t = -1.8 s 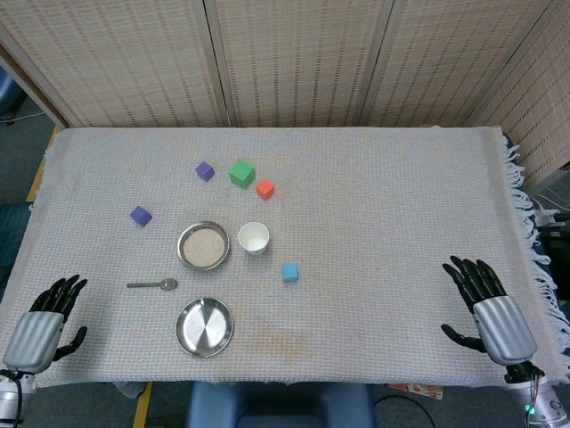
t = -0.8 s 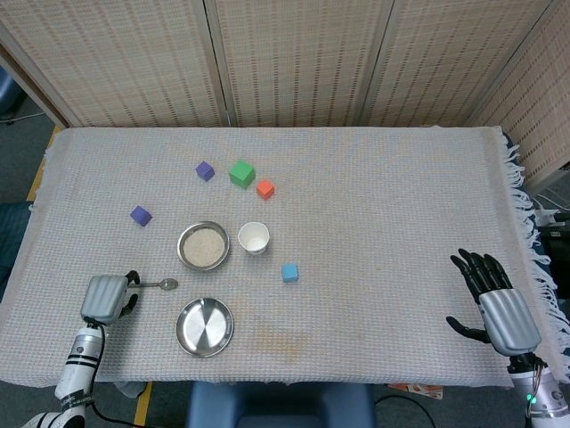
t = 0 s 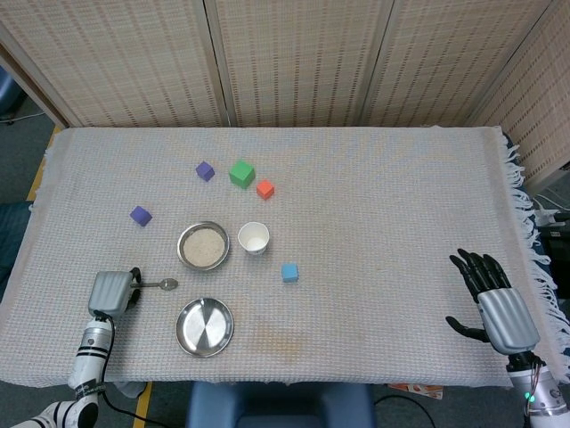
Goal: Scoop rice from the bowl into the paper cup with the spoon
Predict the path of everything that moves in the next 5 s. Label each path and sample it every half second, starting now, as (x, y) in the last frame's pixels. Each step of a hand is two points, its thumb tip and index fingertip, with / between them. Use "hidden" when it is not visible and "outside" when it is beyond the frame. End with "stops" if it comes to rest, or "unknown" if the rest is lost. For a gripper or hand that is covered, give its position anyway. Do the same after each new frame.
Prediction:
metal spoon: (154, 284) (154, 284) (153, 284) (149, 285) (155, 270) (167, 252) (177, 243) (181, 241) (185, 244) stops
left robot hand: (138, 290)/(139, 282) (140, 288)/(140, 283) (139, 288)/(139, 283) (135, 287)/(135, 282) (138, 272)/(139, 266) (151, 254)/(153, 247) (166, 243)/(169, 236) (174, 241)/(177, 233) (178, 244)/(183, 237) (181, 246)/(186, 239) (176, 248)/(179, 240)
right robot hand: (446, 317)/(450, 256) (447, 319)/(451, 258) (446, 321)/(449, 259) (445, 322)/(447, 260) (443, 323)/(445, 261) (444, 325)/(446, 263) (446, 329)/(448, 266) (444, 336)/(446, 272) (441, 341)/(441, 276) stops

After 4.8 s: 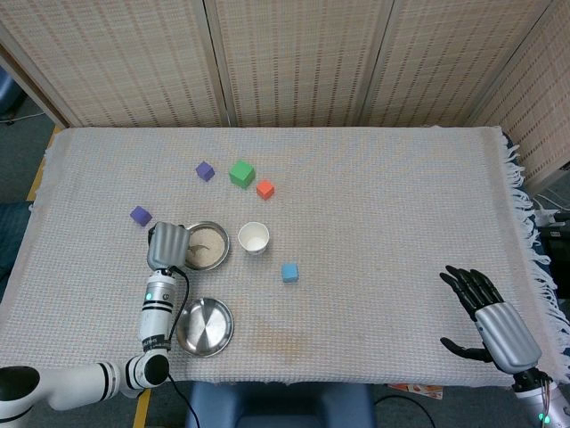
metal spoon: (189, 246) (188, 245) (193, 242) (215, 234) (234, 229) (235, 227) (238, 226) (240, 228) (238, 227) (227, 243) (210, 293)
left robot hand: (180, 247)/(183, 240) (170, 248)/(173, 241) (174, 247)/(176, 240) (197, 238)/(199, 232) (216, 231)/(218, 225) (224, 227)/(228, 221) (228, 225)/(234, 220) (228, 224)/(232, 216) (224, 222)/(226, 214) (213, 241)/(217, 235) (194, 291)/(200, 284)
right robot hand: (441, 339)/(440, 274) (440, 338)/(438, 274) (439, 338)/(436, 274) (438, 338)/(436, 273) (440, 336)/(438, 272) (442, 336)/(440, 271) (442, 338)/(441, 272) (441, 340)/(439, 274) (440, 341)/(438, 275) (439, 342)/(436, 276) (435, 347)/(430, 281)

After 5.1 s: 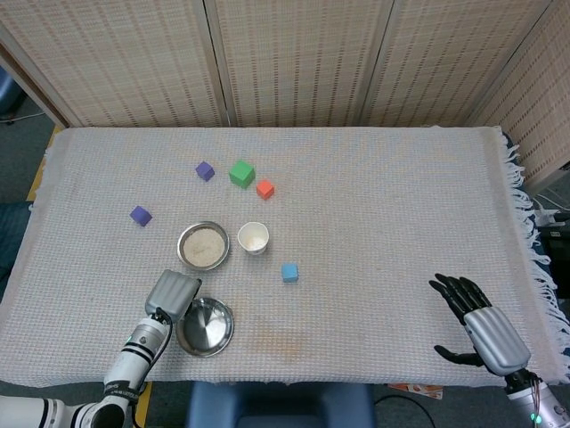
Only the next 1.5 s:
left robot hand: (191, 301)/(197, 294) (191, 304)/(197, 297) (183, 309)/(198, 271) (115, 309)/(109, 262)

